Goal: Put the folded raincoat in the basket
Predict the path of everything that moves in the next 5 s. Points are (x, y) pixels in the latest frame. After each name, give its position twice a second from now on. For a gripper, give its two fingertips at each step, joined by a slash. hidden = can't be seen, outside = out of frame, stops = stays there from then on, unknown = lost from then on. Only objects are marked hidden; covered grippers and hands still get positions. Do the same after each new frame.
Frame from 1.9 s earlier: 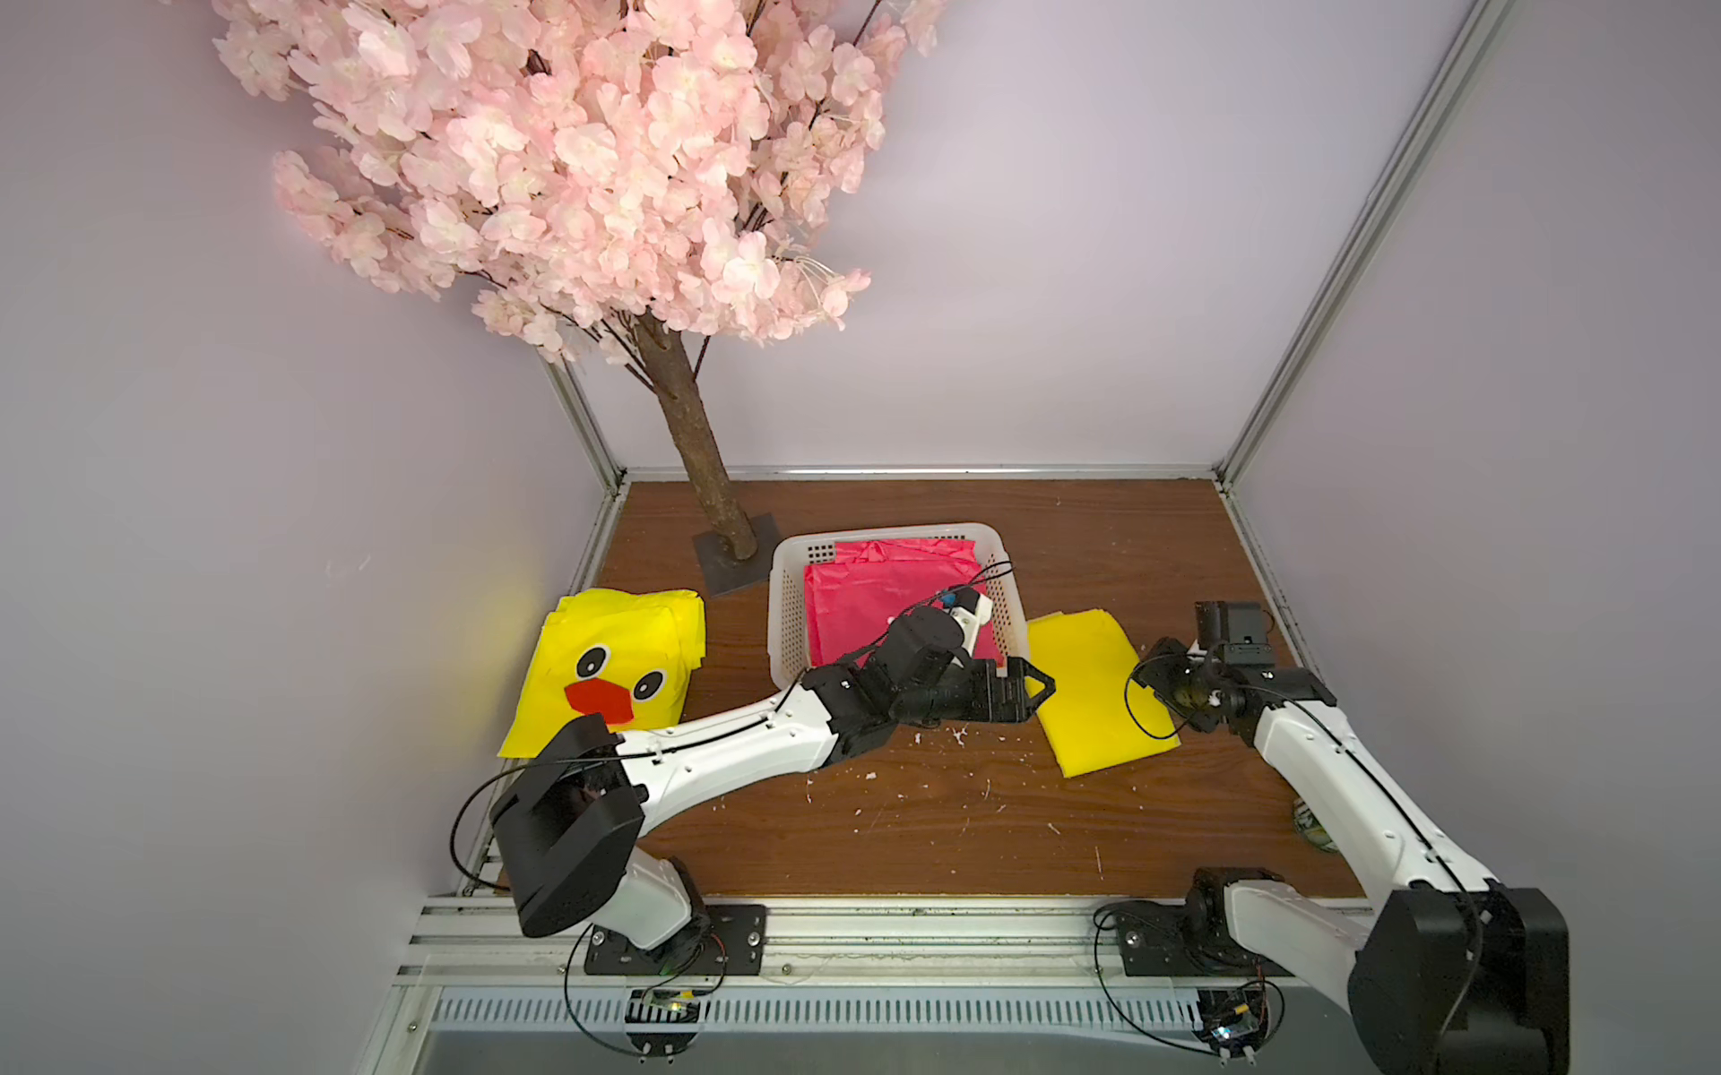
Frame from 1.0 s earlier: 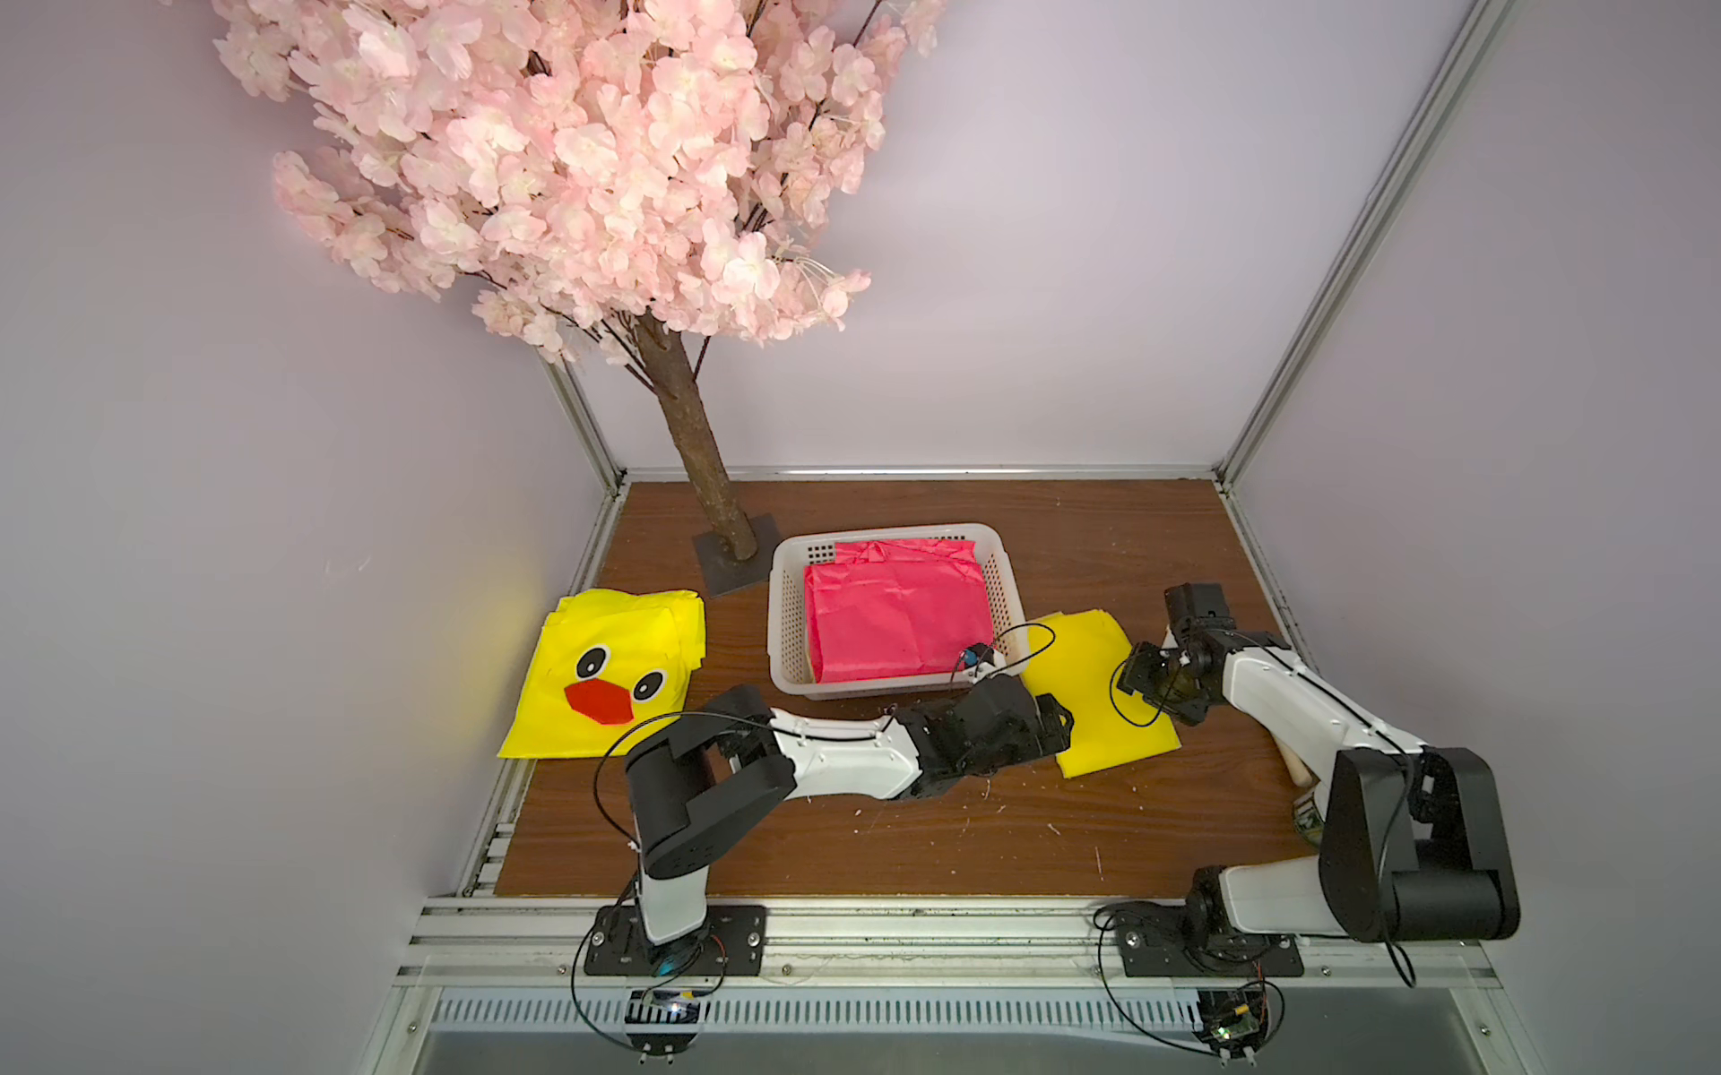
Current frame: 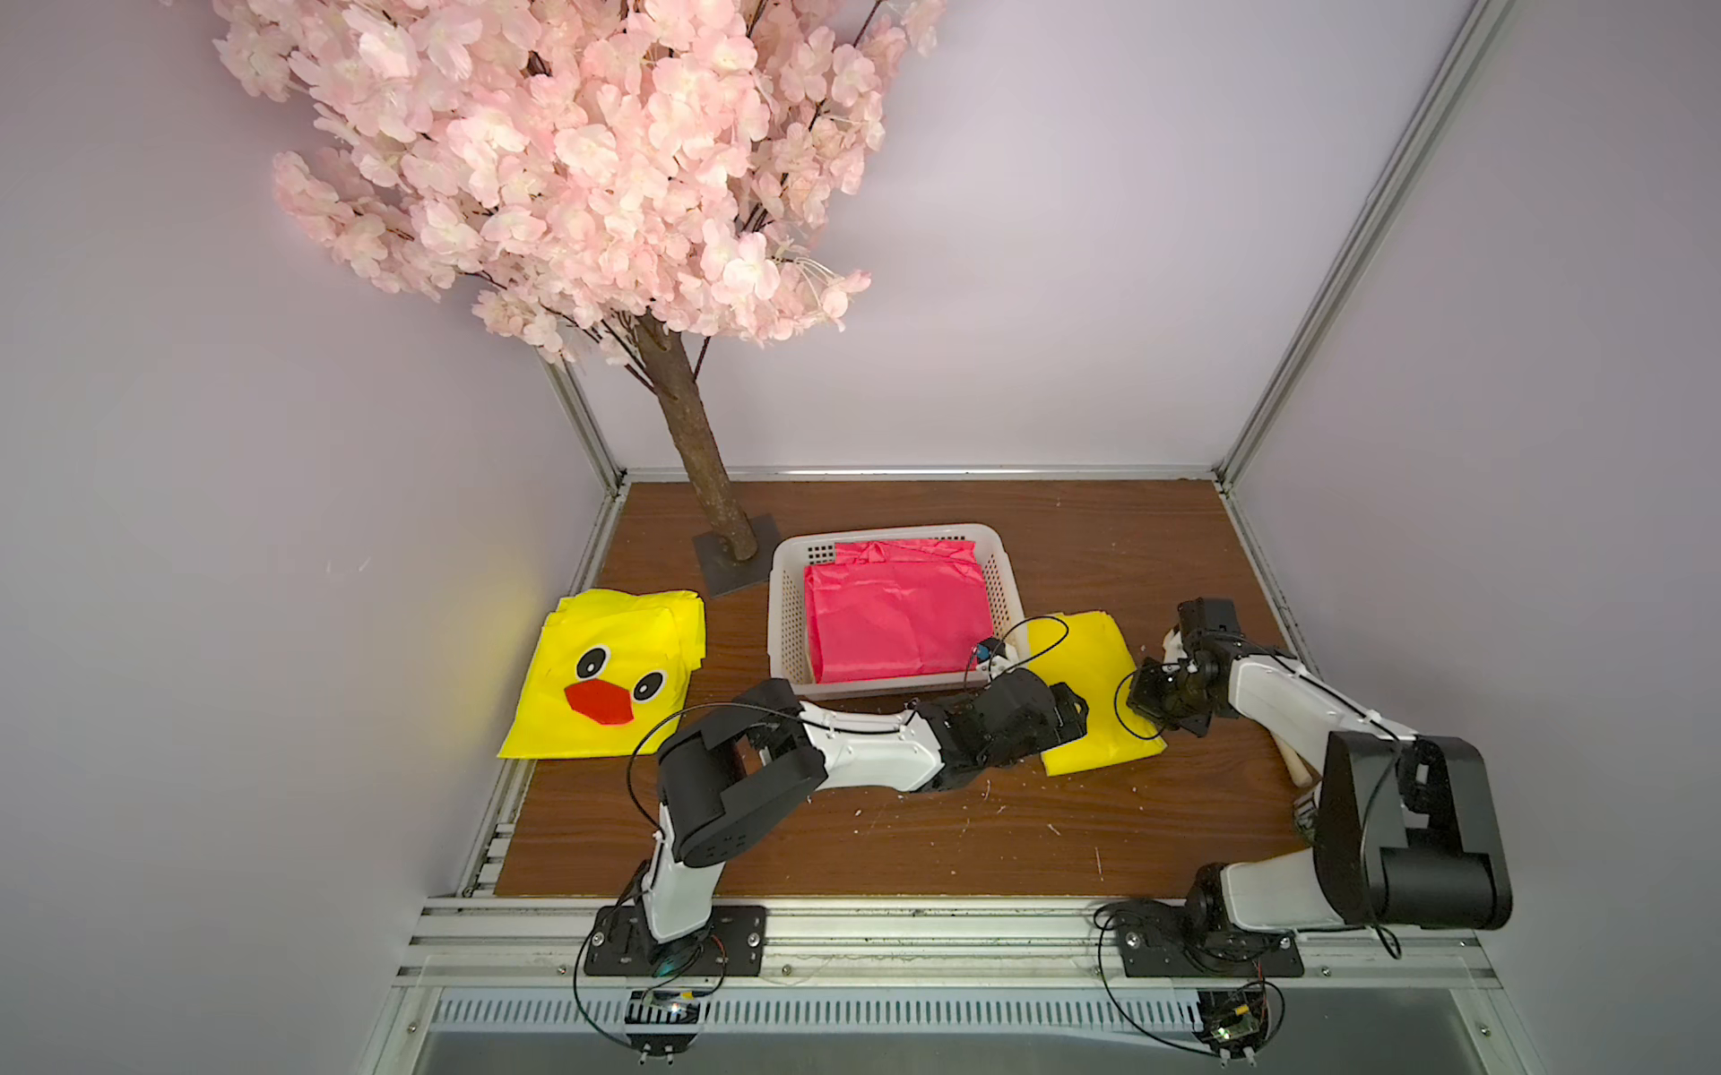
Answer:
plain yellow folded raincoat: (1089, 691) (1092, 691) (1099, 692) (1105, 695) (1109, 696) (1111, 696) (1111, 696) (1111, 696) (1111, 697) (1127, 691) (1158, 658)
robot's left gripper: (1031, 729)/(1086, 707) (1026, 726)/(1080, 702) (1027, 725)/(1078, 704) (1031, 763)/(1096, 747) (1041, 706)/(1113, 710) (1016, 761)/(1084, 778) (976, 715)/(1039, 731) (1044, 741)/(1105, 746) (1072, 740)/(1097, 739) (1098, 740)/(1099, 740) (1172, 684)/(1173, 684)
robot's right gripper: (1135, 707)/(1137, 709) (1139, 699)/(1139, 699) (1144, 703)/(1144, 703) (1159, 719)/(1159, 719) (1154, 722)/(1154, 722) (1154, 721)/(1154, 721) (1154, 720)/(1154, 720) (1154, 720)/(1154, 720) (1153, 720)/(1153, 720) (1166, 707)/(1166, 707) (1208, 651)/(1208, 652)

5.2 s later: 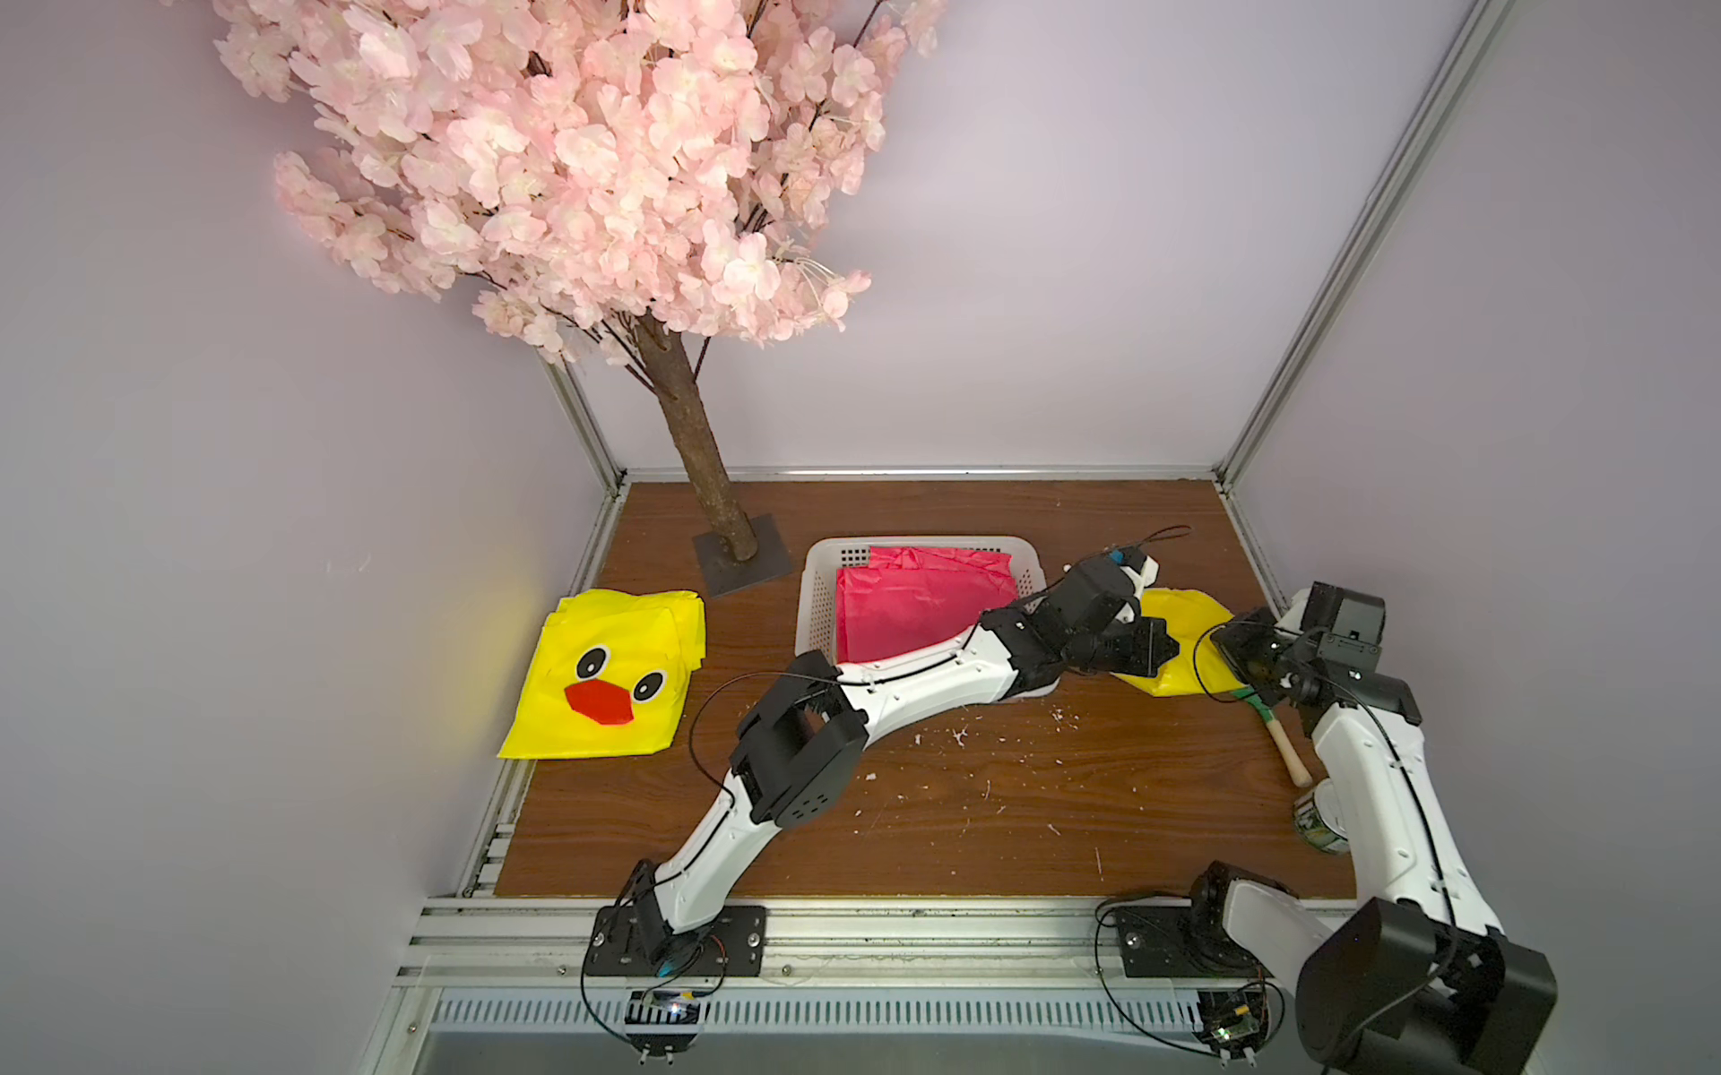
plain yellow folded raincoat: (1173, 640) (1154, 579) (1043, 559) (941, 578) (928, 597) (928, 599) stops
robot's left gripper: (1176, 646)/(1178, 646) (1151, 572)/(1152, 572) (1039, 544)/(1041, 544) (923, 584)/(924, 584) (868, 611)/(911, 602) (873, 547)/(926, 536) (884, 605)/(931, 591) (882, 606)/(929, 591) (888, 597)/(930, 581) (884, 646)/(925, 627) (786, 555)/(828, 528)
robot's right gripper: (1218, 633)/(1218, 634) (1220, 568)/(1220, 568) (1087, 562)/(1087, 562) (987, 579)/(987, 579) (975, 611)/(999, 628) (956, 526)/(984, 543) (942, 609)/(969, 621) (938, 605)/(964, 617) (931, 600)/(957, 611) (936, 636)/(962, 647) (924, 550)/(949, 559)

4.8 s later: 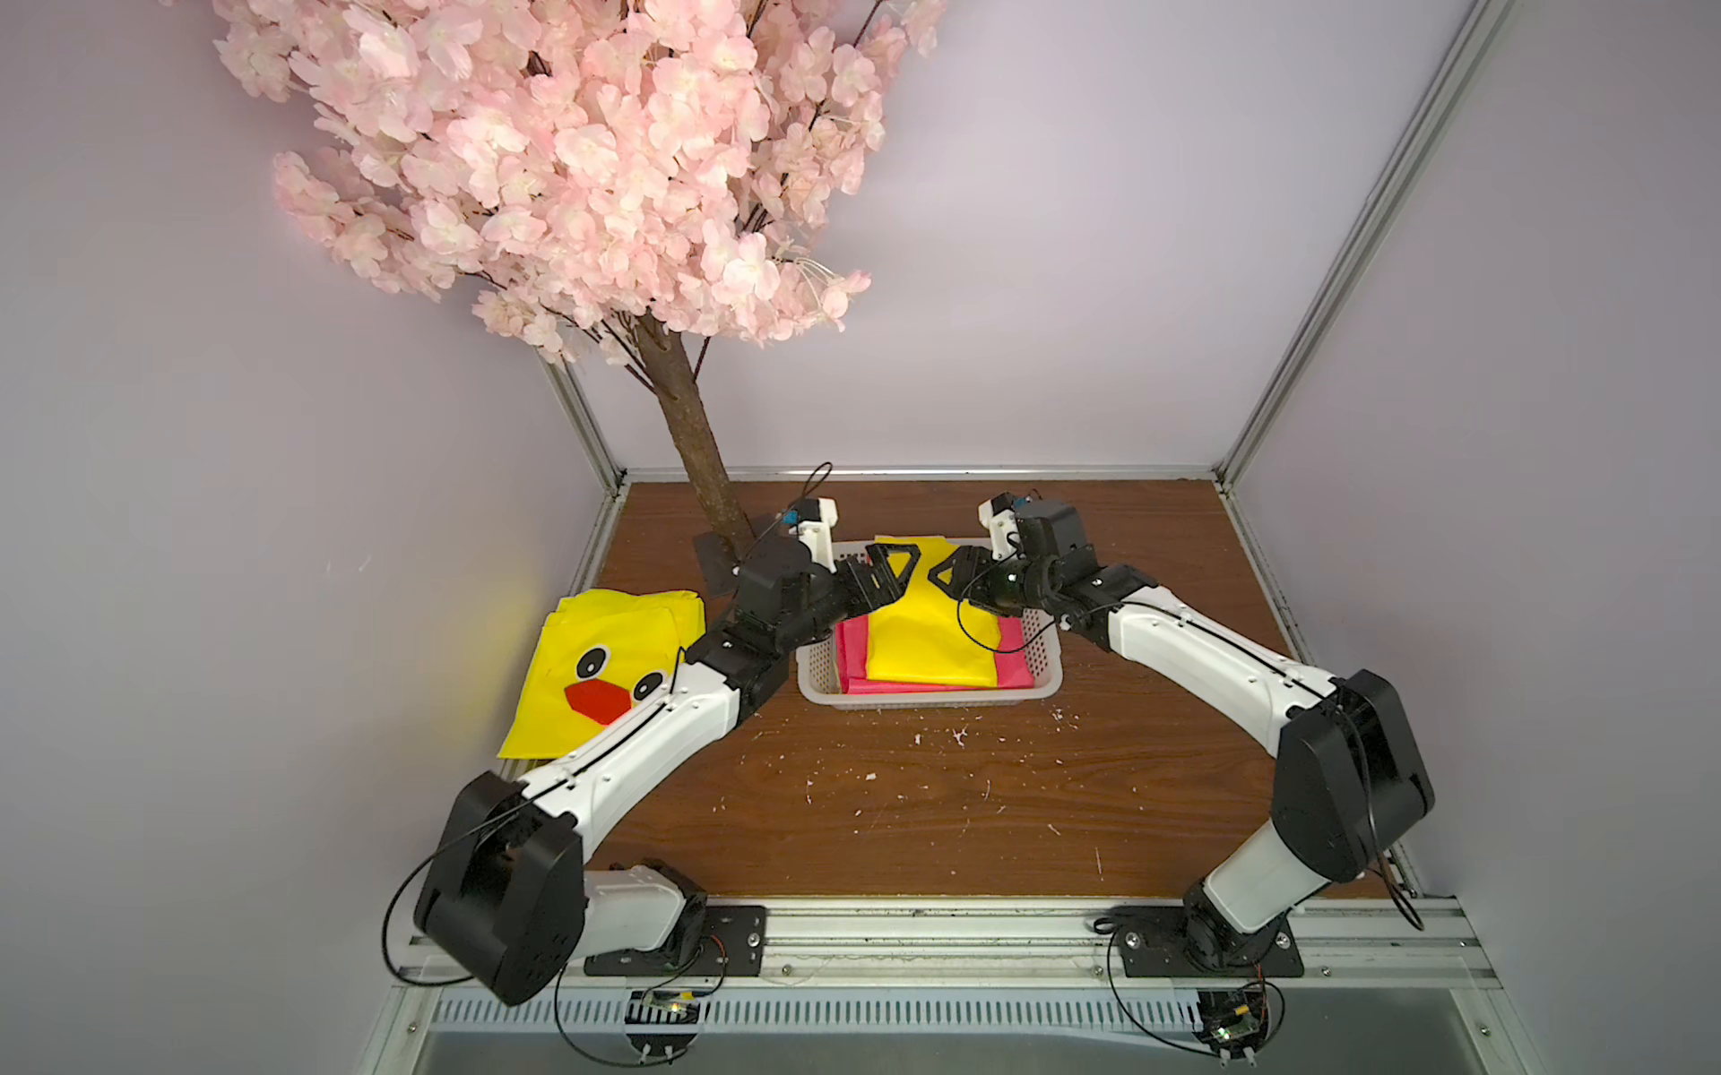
robot's left gripper: (867, 566)/(913, 549) (723, 632)/(762, 588) (682, 736)/(707, 672) (676, 773)/(692, 704) (676, 789)/(687, 718) (676, 756)/(677, 738) (671, 728)/(671, 726) (657, 739)/(667, 671) (667, 794)/(669, 723) (663, 771)/(660, 703) (653, 750)/(647, 699)
robot's right gripper: (929, 574)/(954, 584) (900, 574)/(925, 580) (866, 596)/(891, 599) (860, 586)/(886, 589) (874, 570)/(898, 576) (879, 580)/(903, 586) (872, 585)/(894, 592) (842, 613)/(865, 617) (834, 582)/(856, 586) (851, 555)/(871, 560) (863, 542)/(881, 548)

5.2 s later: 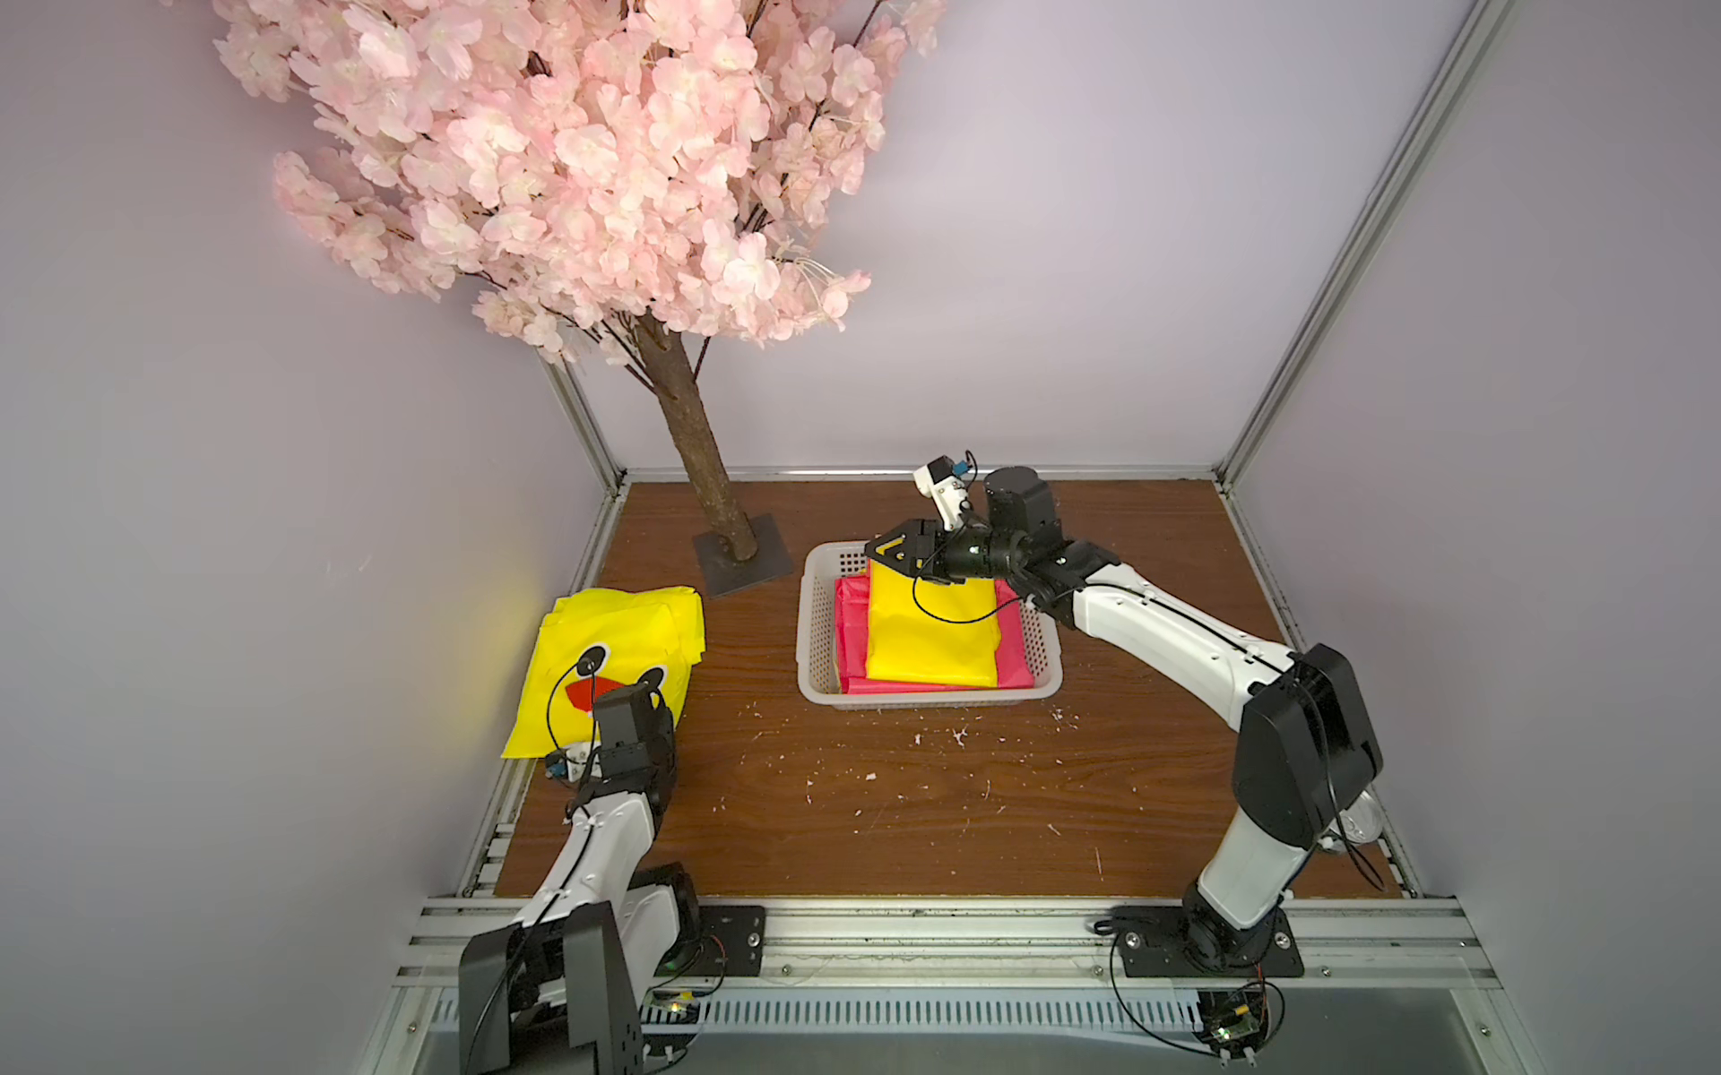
yellow duck-face raincoat: (608, 669) (610, 666) (624, 666) (647, 666) (666, 666) (670, 666) (670, 661) (664, 629) (705, 607) (791, 611) (878, 615)
robot's left gripper: (652, 742)/(649, 718) (648, 720)/(648, 719) (661, 705)/(661, 704) (673, 699)/(673, 697) (686, 701)/(686, 699) (688, 703)/(688, 701) (685, 695)/(684, 692) (667, 665)/(659, 601) (665, 654)/(657, 591) (667, 646)/(664, 583) (707, 625)/(710, 565)
robot's right gripper: (865, 549)/(883, 554) (859, 563)/(877, 569) (791, 638)/(815, 645) (743, 692)/(775, 705) (705, 670)/(736, 690) (692, 672)/(723, 693) (701, 674)/(702, 674) (665, 601)/(666, 602) (727, 552)/(728, 552) (831, 525)/(831, 526) (931, 602)/(931, 603)

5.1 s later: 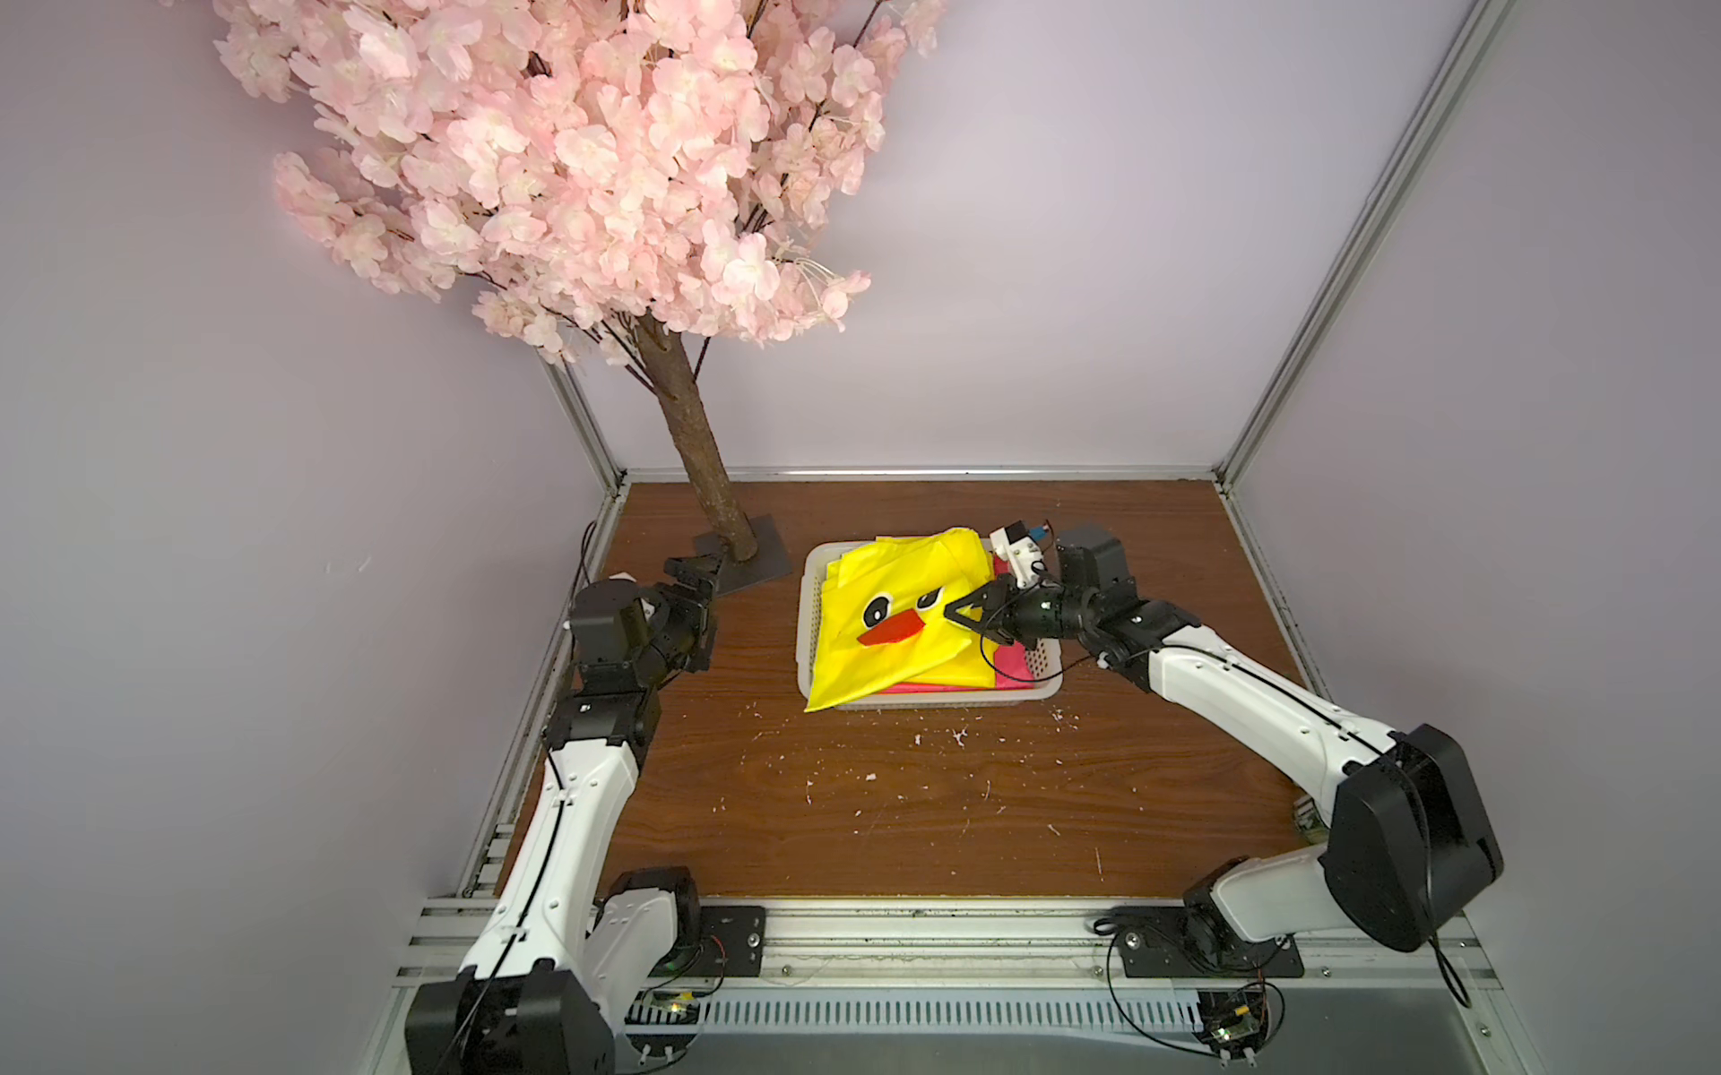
robot's left gripper: (716, 615)/(722, 556) (802, 598)/(821, 546) (865, 587)/(893, 543) (881, 618)/(908, 575) (883, 600)/(916, 563) (875, 534)/(914, 505) (872, 585)/(908, 555) (872, 568)/(909, 539) (873, 595)/(914, 571) (868, 637)/(910, 611) (823, 495)/(880, 483)
robot's right gripper: (948, 609)/(948, 609) (973, 616)/(999, 629) (991, 582)/(1020, 592) (943, 657)/(970, 666) (936, 645)/(964, 655) (947, 564)/(974, 576) (947, 593)/(972, 606) (948, 568)/(973, 581) (948, 609)/(973, 619) (944, 634)/(971, 646) (1002, 507)/(1043, 523)

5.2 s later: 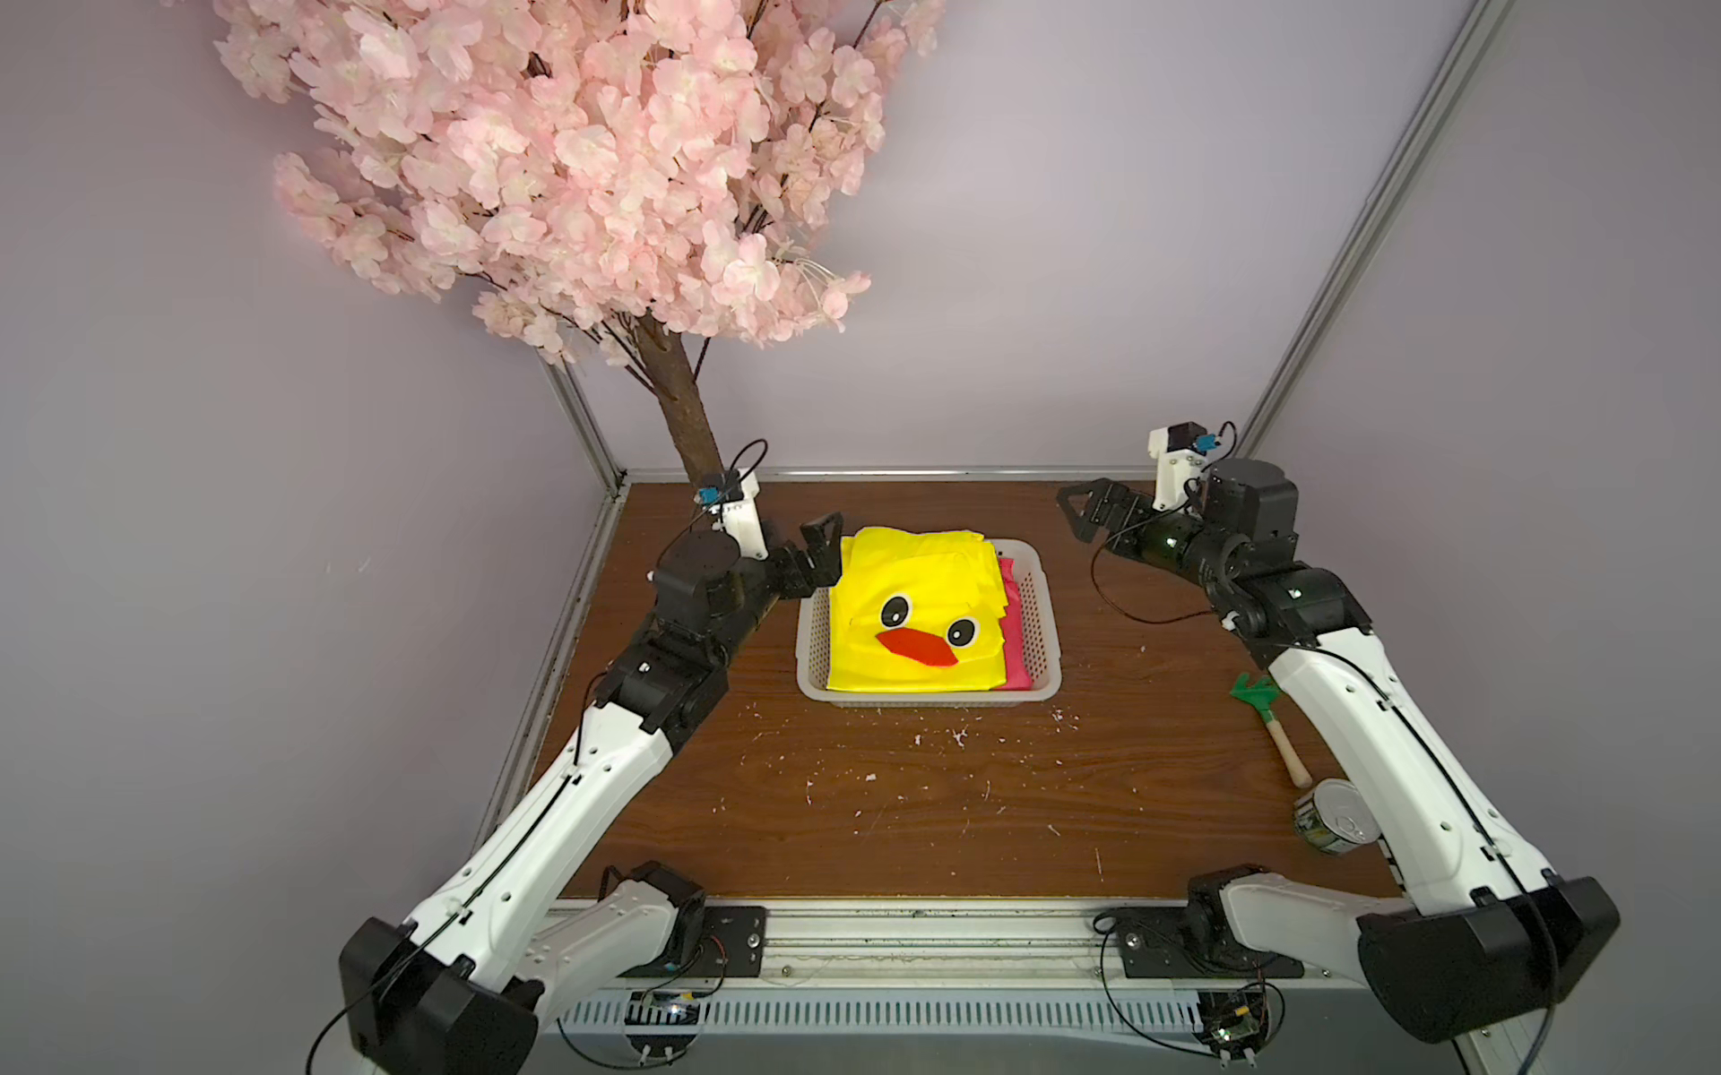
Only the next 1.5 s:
robot's left gripper: (768, 523)/(835, 515) (630, 619)/(703, 594) (637, 631)/(706, 611) (668, 629)/(735, 624)
robot's right gripper: (1060, 493)/(1112, 511) (1142, 587)/(1217, 602) (1143, 626)/(1215, 639) (1131, 635)/(1200, 644)

